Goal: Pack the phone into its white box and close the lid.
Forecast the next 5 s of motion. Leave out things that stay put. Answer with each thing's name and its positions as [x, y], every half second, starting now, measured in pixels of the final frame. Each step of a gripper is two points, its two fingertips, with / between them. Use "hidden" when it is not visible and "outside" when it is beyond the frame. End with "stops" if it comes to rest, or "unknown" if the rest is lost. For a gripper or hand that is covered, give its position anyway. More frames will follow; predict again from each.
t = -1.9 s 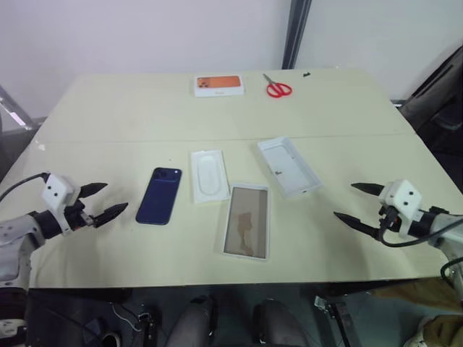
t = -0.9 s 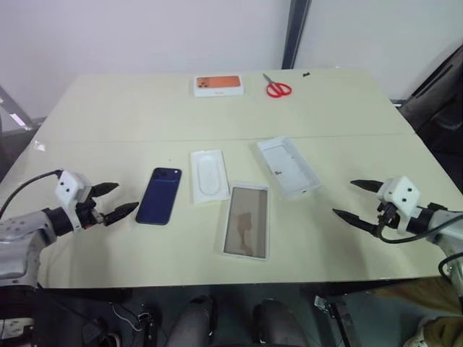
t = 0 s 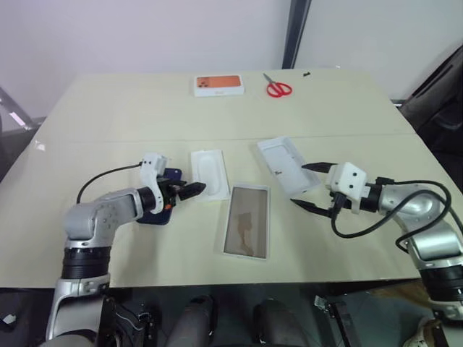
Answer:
white insert tray: [210, 176] [210, 175] [212, 171] [215, 166] [215, 163] [214, 161] [213, 143] [226, 156] [232, 166] [238, 176] [239, 181]
white box base with brown interior: [247, 221] [247, 221] [247, 221] [247, 221] [247, 221] [256, 210] [246, 182] [240, 182] stops
left gripper: [188, 182]/[206, 185] [205, 181]/[216, 175] [203, 178]/[211, 173] [202, 176]/[206, 172] [201, 174]/[205, 170] [200, 172]/[204, 169] [199, 155]/[203, 151] [208, 168]/[215, 164] [210, 168]/[220, 164] [212, 167]/[224, 165] [195, 157]/[214, 162]
right gripper: [301, 166]/[290, 200] [300, 165]/[287, 197] [282, 180]/[273, 214] [265, 196]/[259, 231] [251, 229]/[255, 269] [250, 238]/[251, 250] [248, 211]/[247, 217] [244, 191]/[244, 226] [257, 179]/[253, 211] [271, 166]/[262, 196] [263, 158]/[258, 171]

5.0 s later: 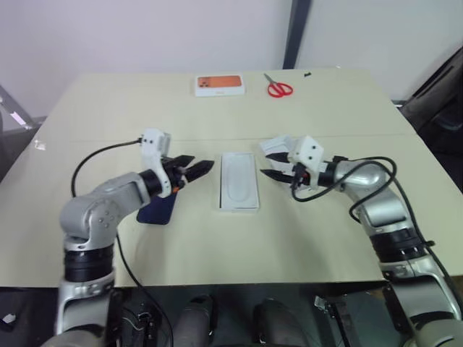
left gripper: [195, 157]/[215, 161] [183, 158]/[200, 171] [187, 160]/[204, 174] [187, 159]/[205, 173] [186, 159]/[204, 173] [168, 168]/[184, 177] [138, 182]/[150, 184] [132, 195]/[143, 193] [145, 200]/[155, 197] [159, 201]/[169, 197] [163, 202]/[169, 199]
right gripper: [265, 156]/[260, 170] [237, 182]/[237, 184] [226, 190]/[226, 192] [228, 179]/[228, 181] [234, 178]/[234, 180] [218, 181]/[218, 183] [192, 183]/[192, 185] [174, 191]/[174, 193] [172, 195]/[172, 198] [176, 196]/[176, 199] [176, 197]/[176, 199]

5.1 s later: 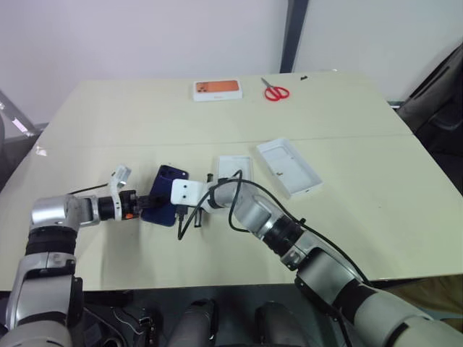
dark blue phone: [165, 196] [167, 193] [162, 187] [179, 174] [182, 173] [184, 173] [185, 173] [186, 173] [189, 175] [204, 180] [226, 191]
white insert tray: [234, 181] [234, 181] [234, 181] [234, 181] [231, 179] [234, 181] [234, 179] [231, 181] [226, 192] stops
white box base with brown interior: [234, 182] [234, 182] [234, 182] [234, 182] [231, 181] [234, 183] [234, 181] [231, 183] [227, 194] stops
left gripper: [163, 202]/[169, 199] [163, 202]/[168, 199] [163, 195]/[166, 192] [181, 182]/[184, 179] [184, 183]/[187, 179] [186, 181]/[190, 177] [187, 181]/[190, 178] [187, 181]/[191, 178] [191, 184]/[195, 180] [204, 189]/[208, 186] [211, 188]/[220, 184]
right gripper: [176, 197]/[176, 200] [178, 194]/[178, 197] [188, 163]/[182, 178] [227, 197]/[226, 221] [231, 210]/[229, 213] [226, 201]/[226, 230] [230, 207]/[229, 217] [230, 210]/[229, 217] [223, 212]/[221, 231] [238, 182]/[234, 214] [252, 176]/[247, 205]

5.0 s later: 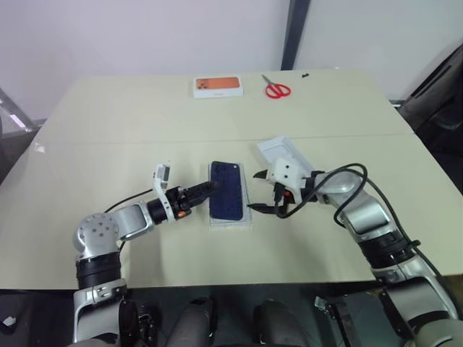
dark blue phone: [226, 191] [235, 193] [244, 192] [253, 192] [257, 192] stops
white box base with brown interior: [229, 194] [236, 194] [245, 193] [254, 192] [258, 193] stops
white box lid with blue phone picture: [289, 166] [290, 166] [291, 166] [292, 166] [294, 165] [296, 164] [297, 163] [297, 163] [297, 163] [296, 163] [277, 147]
left gripper: [211, 188]/[220, 184] [216, 188]/[223, 184] [224, 189]/[228, 186] [231, 190]/[234, 189] [230, 187]/[233, 187] [226, 184]/[229, 184] [218, 174]/[224, 180] [210, 162]/[224, 183] [213, 163]/[229, 182] [216, 164]/[233, 181] [213, 162]/[230, 179]
right gripper: [252, 176]/[247, 205] [258, 178]/[253, 200] [265, 182]/[262, 194] [272, 187]/[271, 189] [281, 185]/[279, 187] [289, 181]/[288, 183] [294, 173]/[289, 181] [295, 162]/[283, 187] [295, 164]/[284, 185] [293, 165]/[284, 181] [276, 161]/[271, 167]

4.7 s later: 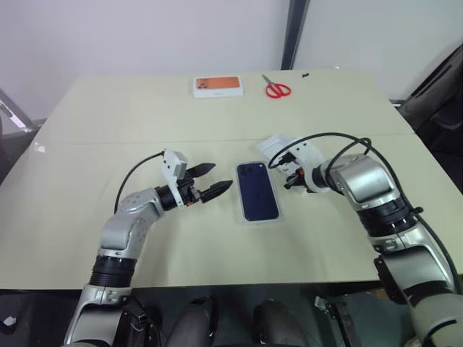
white box lid with blue phone picture: [293, 162] [267, 137] [239, 125] [214, 161] [220, 178] [230, 180] [241, 183] [245, 185] [250, 185] [254, 185] [256, 185]
left gripper: [216, 164]/[234, 181] [210, 161]/[228, 177] [202, 156]/[219, 171] [186, 145]/[205, 161] [194, 160]/[208, 171] [218, 179]/[221, 179] [240, 178]/[243, 178] [243, 182]/[246, 183] [238, 186]/[241, 187] [234, 190]/[236, 191] [235, 191]/[237, 193]
right gripper: [291, 171]/[286, 180] [265, 155]/[260, 158] [240, 150]/[235, 147] [221, 184]/[216, 182] [226, 194]/[219, 192] [239, 189]/[232, 185] [264, 179]/[256, 180] [285, 170]/[273, 177] [280, 171]/[272, 175] [274, 171]/[271, 173] [275, 176]/[273, 177]

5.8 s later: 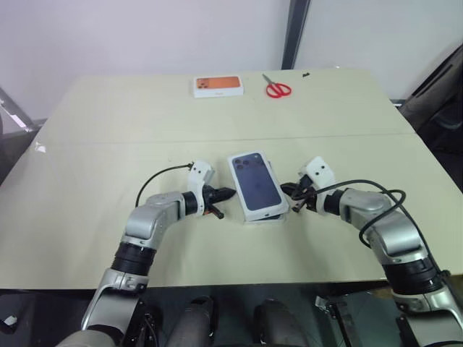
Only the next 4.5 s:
left gripper: [234, 191]/[237, 192] [230, 187]/[233, 188] [231, 185]/[234, 186] [235, 187]/[238, 188] [237, 186]/[240, 187] [236, 189]/[238, 190] [232, 185]/[235, 186] [240, 173]/[244, 175] [216, 172]/[226, 180] [192, 170]/[208, 185]
right gripper: [281, 185]/[279, 187] [282, 175]/[280, 177] [278, 174]/[276, 175] [278, 176]/[276, 177] [282, 181]/[279, 182] [283, 183]/[281, 185] [283, 184]/[281, 186] [275, 172]/[272, 175] [288, 169]/[277, 180] [300, 165]/[283, 185]

